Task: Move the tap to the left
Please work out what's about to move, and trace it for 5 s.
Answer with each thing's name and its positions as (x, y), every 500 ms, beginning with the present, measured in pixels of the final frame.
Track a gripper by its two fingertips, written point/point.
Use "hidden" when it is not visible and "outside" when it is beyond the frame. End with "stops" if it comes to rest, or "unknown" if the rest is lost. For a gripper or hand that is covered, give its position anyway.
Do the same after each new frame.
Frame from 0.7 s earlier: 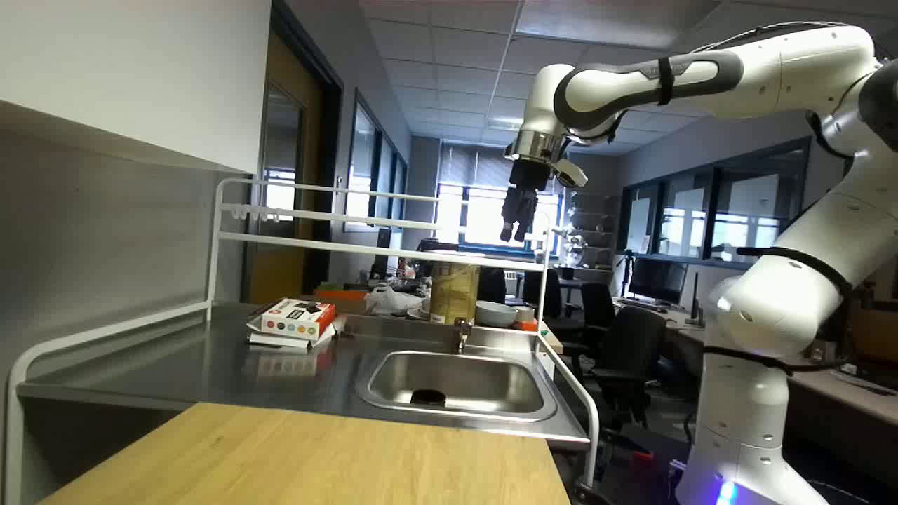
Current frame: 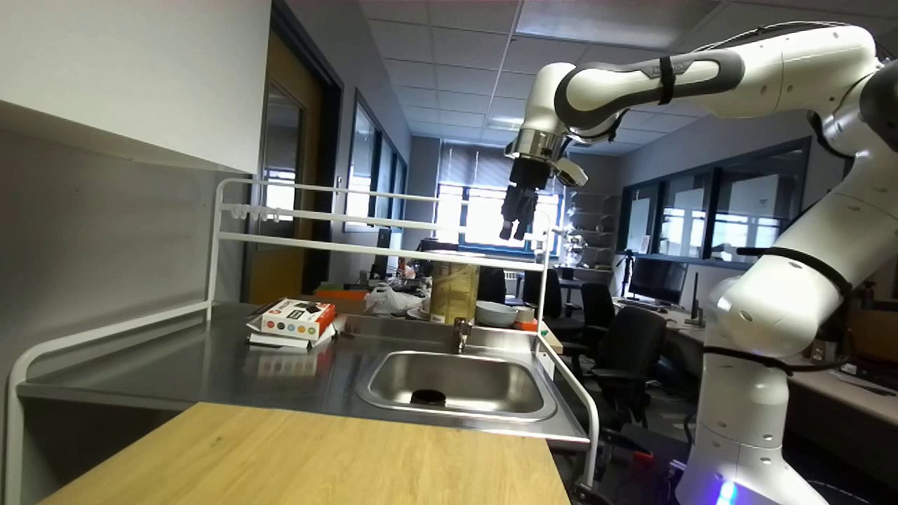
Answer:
gripper: (517, 239)/(504, 239) (514, 248)/(499, 248) (506, 272)/(482, 270) (500, 292)/(469, 289) (489, 308)/(457, 306) (481, 325)/(449, 324) (471, 336)/(453, 337) (465, 339)/(462, 339) (461, 338)/(457, 339) (452, 336)/(449, 337) (445, 335)/(441, 336)

